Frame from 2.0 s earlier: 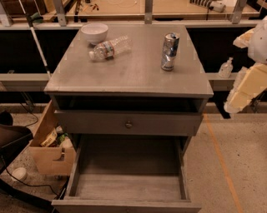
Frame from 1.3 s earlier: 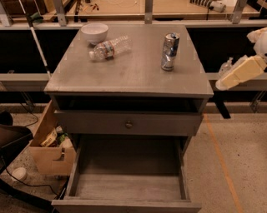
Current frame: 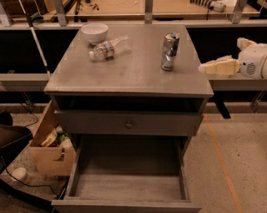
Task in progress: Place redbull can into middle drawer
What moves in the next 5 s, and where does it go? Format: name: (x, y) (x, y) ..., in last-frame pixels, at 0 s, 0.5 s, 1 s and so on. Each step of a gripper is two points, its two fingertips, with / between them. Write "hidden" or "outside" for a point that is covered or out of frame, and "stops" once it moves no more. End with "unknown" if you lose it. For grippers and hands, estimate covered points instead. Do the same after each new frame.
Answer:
silver and blue Red Bull can: (170, 52) (170, 52) (170, 52) (170, 52) (170, 52) (170, 52) (170, 51) (169, 51) (171, 47) (181, 50) (186, 70)
white gripper with cream fingers: (200, 69)/(239, 41) (197, 67)/(236, 39) (184, 59)/(222, 35) (172, 53)/(206, 32) (162, 51)/(191, 34) (156, 47)/(178, 35) (158, 44)/(173, 36) (160, 43)/(171, 36) (162, 38)/(173, 33) (170, 41)/(183, 35) (175, 62)/(188, 54)

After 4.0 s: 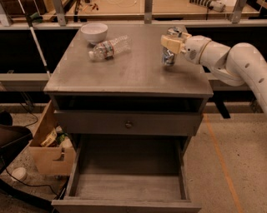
silver and blue Red Bull can: (171, 47) (181, 50) (186, 70) (190, 98) (184, 125) (179, 129) (164, 138) (143, 149) (125, 157) (116, 165) (110, 170)
white gripper with cream fingers: (162, 38)/(173, 33) (170, 41)/(183, 35) (175, 62)/(188, 54) (179, 91)/(191, 81) (174, 119)/(183, 109) (169, 123)/(178, 112) (153, 134)/(162, 123) (133, 149)/(141, 136) (115, 161)/(121, 148) (107, 169)/(112, 156) (101, 174)/(106, 162)

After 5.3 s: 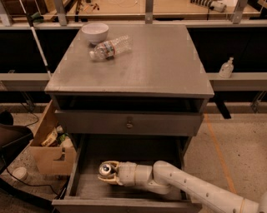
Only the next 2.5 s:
white gripper with cream fingers: (98, 177)/(102, 163) (95, 180)/(99, 166) (94, 180)/(98, 166) (94, 186)/(99, 163) (94, 192)/(100, 159) (94, 196)/(101, 157)

